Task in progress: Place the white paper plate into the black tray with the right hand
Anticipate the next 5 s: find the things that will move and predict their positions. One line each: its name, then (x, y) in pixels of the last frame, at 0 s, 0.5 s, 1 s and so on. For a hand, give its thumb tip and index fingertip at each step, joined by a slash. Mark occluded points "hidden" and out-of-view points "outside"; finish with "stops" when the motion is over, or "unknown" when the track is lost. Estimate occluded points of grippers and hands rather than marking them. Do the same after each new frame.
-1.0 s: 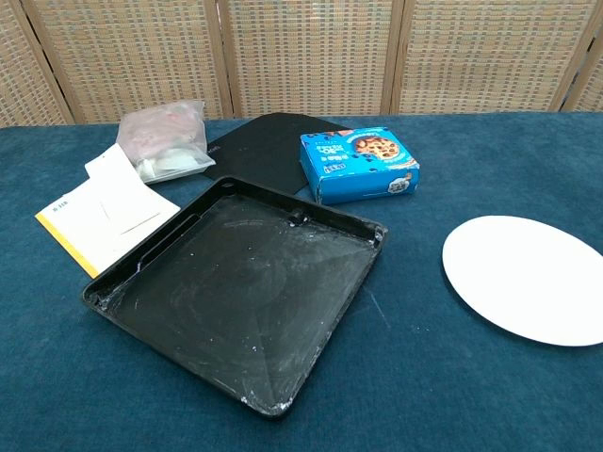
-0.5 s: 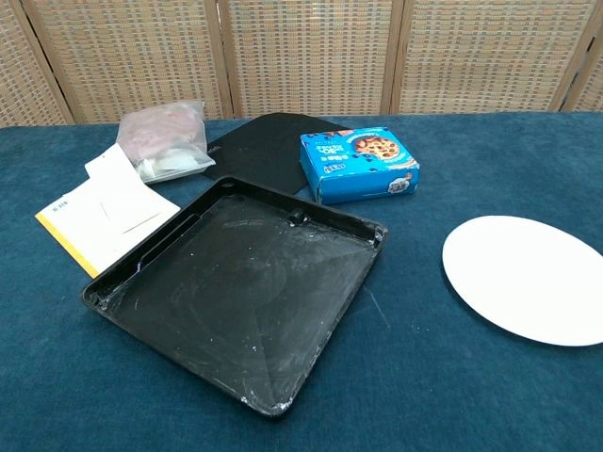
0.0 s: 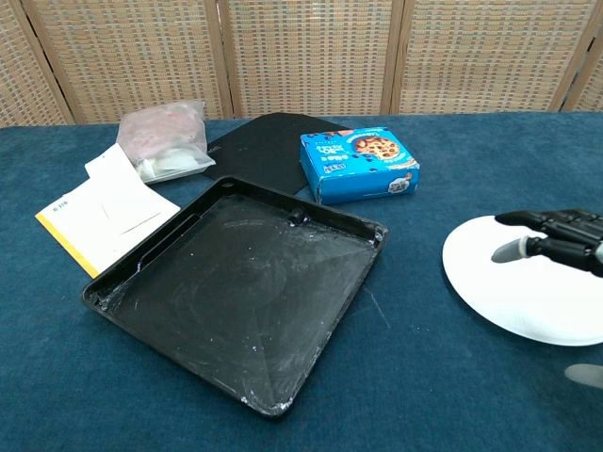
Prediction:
white paper plate: (535, 281) (535, 281) (535, 281) (534, 272) (530, 257) (533, 227) (523, 151) (406, 72) (227, 153) (204, 213) (241, 257)
right robot hand: (567, 373)/(494, 258) (522, 362)/(469, 296) (528, 356)/(480, 293) (537, 335)/(498, 289) (543, 303)/(525, 282) (554, 244)/(548, 236) (555, 140)/(549, 131) (439, 47)/(431, 32) (248, 121)/(237, 114) (221, 186)/(211, 181) (308, 242)/(196, 162)

